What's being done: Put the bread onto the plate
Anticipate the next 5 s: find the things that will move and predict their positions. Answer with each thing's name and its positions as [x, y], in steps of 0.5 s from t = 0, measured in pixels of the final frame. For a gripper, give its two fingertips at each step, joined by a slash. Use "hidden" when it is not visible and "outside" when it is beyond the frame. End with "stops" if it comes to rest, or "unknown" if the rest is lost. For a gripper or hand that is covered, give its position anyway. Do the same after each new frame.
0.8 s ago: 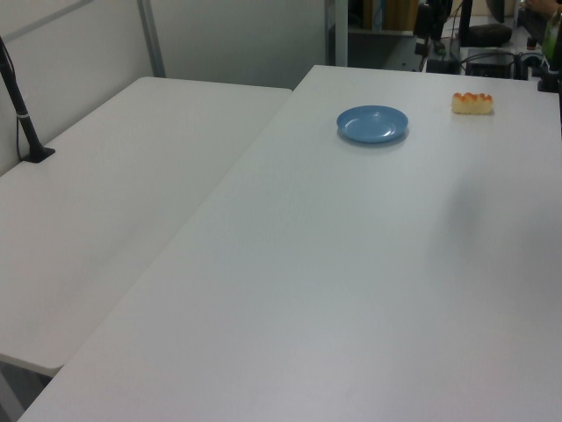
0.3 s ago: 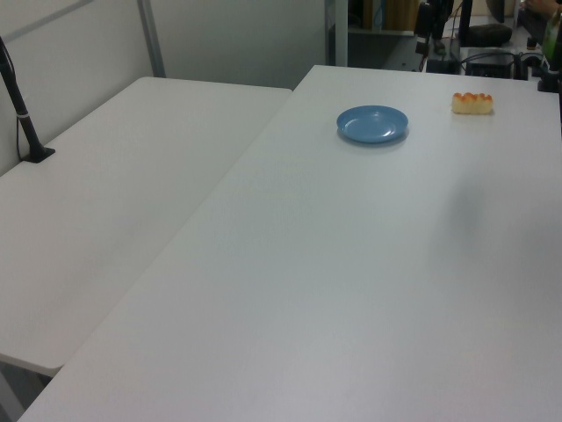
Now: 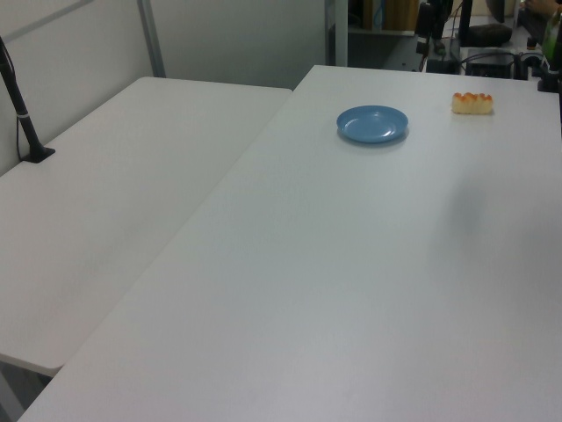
golden bread loaf: [472, 104] [472, 104] [472, 104] [472, 104] [472, 104] [472, 104] [469, 103] [434, 93] [391, 88] [363, 104] [372, 118]
gripper: [435, 40]/[421, 55] [446, 33]/[435, 50] [477, 13]/[477, 32] [471, 46]/[469, 65] [476, 80]/[472, 97] [482, 89]/[475, 106] [475, 106]/[470, 113] [441, 92]/[434, 96] [389, 93]/[380, 96] [370, 111]/[362, 116] [384, 122]/[376, 129]

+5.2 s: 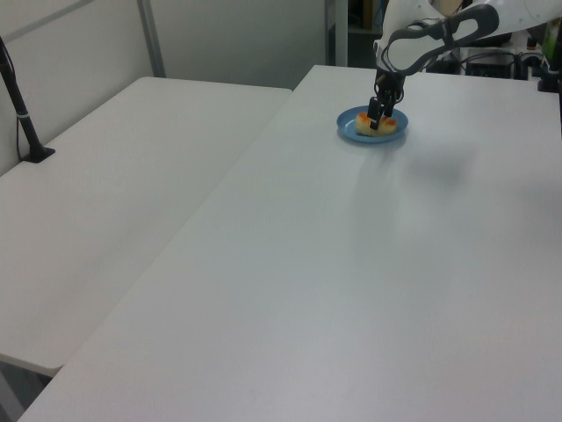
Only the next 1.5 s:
gripper: [386, 118]/[374, 129] [390, 98]/[374, 112] [440, 40]/[416, 50] [459, 12]/[435, 23]

